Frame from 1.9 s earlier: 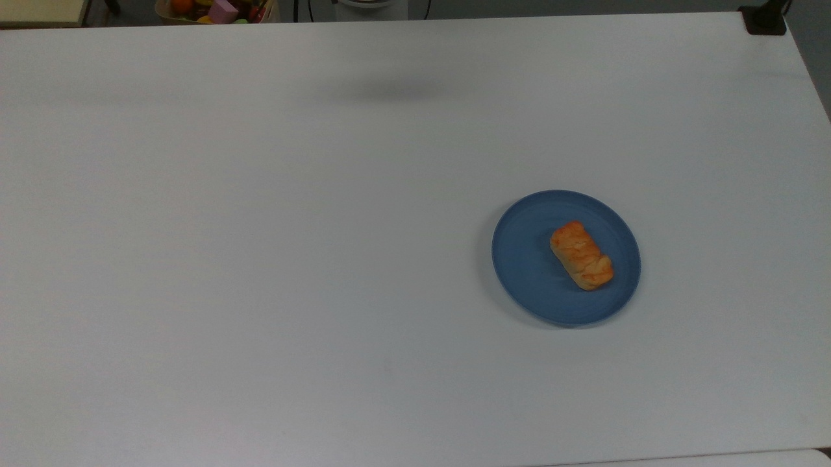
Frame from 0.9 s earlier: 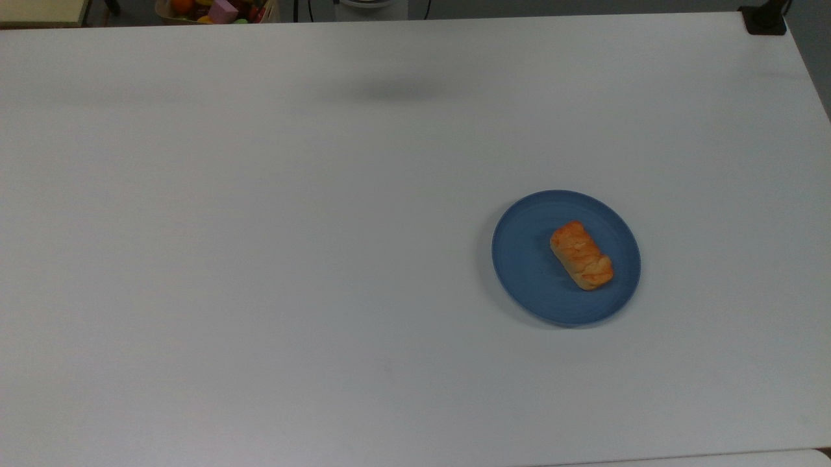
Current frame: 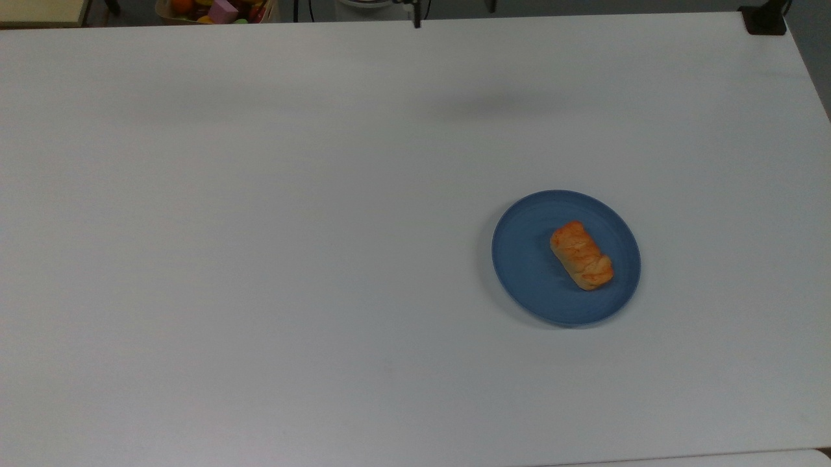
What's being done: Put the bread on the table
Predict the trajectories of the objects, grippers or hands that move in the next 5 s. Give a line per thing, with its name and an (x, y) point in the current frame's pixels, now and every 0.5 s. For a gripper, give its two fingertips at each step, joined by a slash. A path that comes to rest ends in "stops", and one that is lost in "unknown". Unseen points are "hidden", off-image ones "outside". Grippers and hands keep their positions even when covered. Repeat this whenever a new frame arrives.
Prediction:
golden bread pastry: (582, 256) (582, 256) (582, 256) (582, 256) (582, 256) (582, 256) (581, 256) (580, 261) (586, 261) (587, 231) (550, 218)
gripper: (421, 24)/(489, 11) (506, 68)/(572, 51) (544, 142)/(609, 122) (562, 199)/(619, 179) (561, 236)/(615, 217) (552, 256)/(603, 237) (547, 261)/(595, 245) (561, 263)/(584, 256) (568, 263)/(585, 258) (568, 230)/(587, 225) (548, 204)/(568, 201)

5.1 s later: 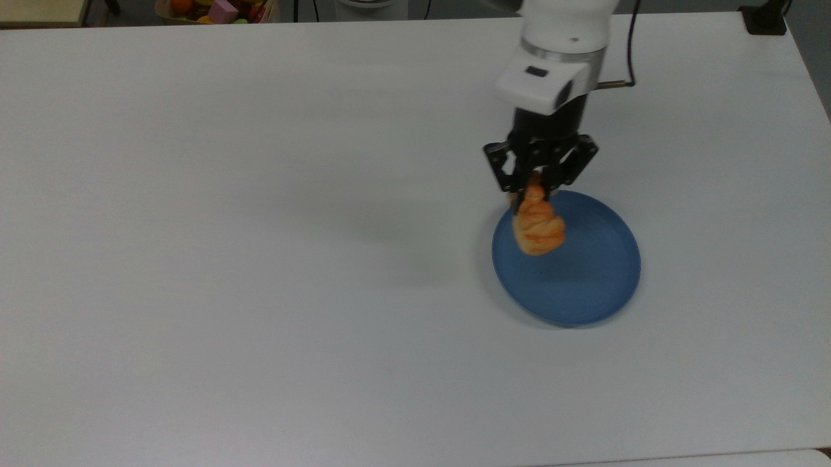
golden bread pastry: (536, 219) (383, 240) (230, 229) (120, 222) (94, 247) (101, 268) (106, 271) stops
gripper: (522, 210)/(543, 208) (368, 234)/(391, 236) (205, 221)/(229, 223) (110, 213)/(133, 214) (81, 238)/(103, 241) (95, 264)/(117, 267) (92, 265)/(123, 271) (83, 261)/(138, 270) (76, 259)/(138, 269) (72, 243)/(141, 254) (135, 216)/(206, 221)

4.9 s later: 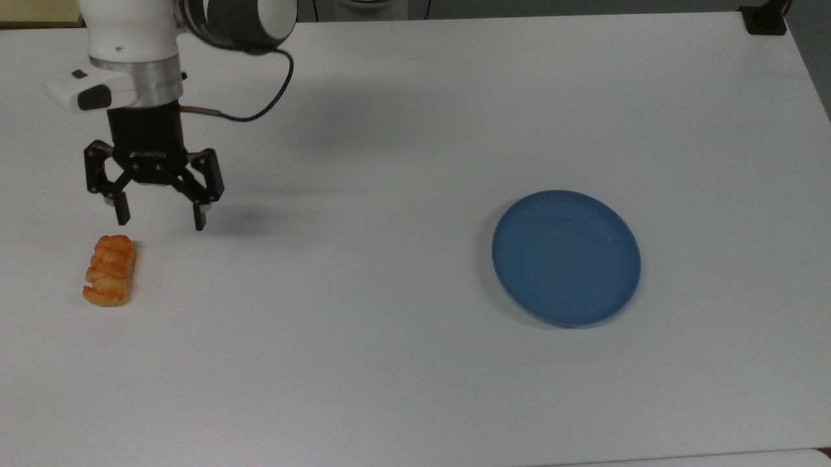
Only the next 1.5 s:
gripper: (129, 222)/(199, 227) (229, 154)/(300, 156) (297, 66)/(368, 71) (282, 12)/(353, 17)

